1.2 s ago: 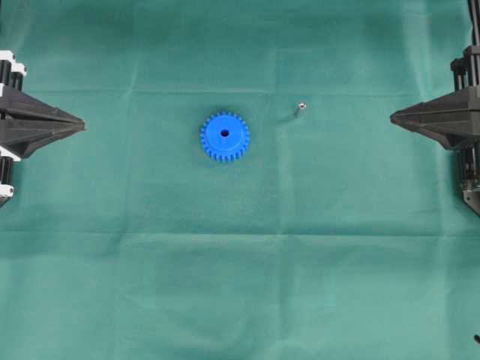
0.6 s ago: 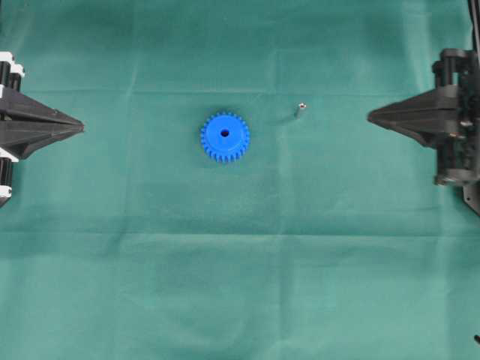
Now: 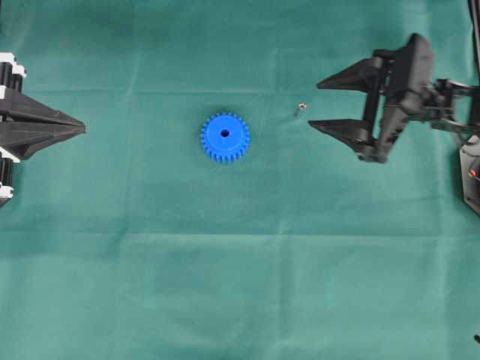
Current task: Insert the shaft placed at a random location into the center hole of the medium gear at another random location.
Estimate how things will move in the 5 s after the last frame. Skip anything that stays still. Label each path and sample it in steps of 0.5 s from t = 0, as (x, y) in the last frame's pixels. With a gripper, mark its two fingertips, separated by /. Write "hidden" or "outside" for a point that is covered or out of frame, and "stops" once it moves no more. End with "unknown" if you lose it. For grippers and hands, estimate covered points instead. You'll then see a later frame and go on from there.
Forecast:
small metal shaft: (300, 110) (300, 110) (300, 110) (300, 110) (302, 99) (286, 101) (244, 116) (228, 123) (224, 127) stops
robot's right gripper: (305, 126)/(314, 81) (289, 124)/(301, 85) (292, 114)/(297, 95) (293, 107)/(295, 101) (299, 91)/(301, 85) (286, 95)/(287, 89) (235, 112)/(236, 106) (218, 120)/(219, 113) (214, 126)/(215, 119) (212, 125)/(213, 118) (212, 121)/(213, 115)

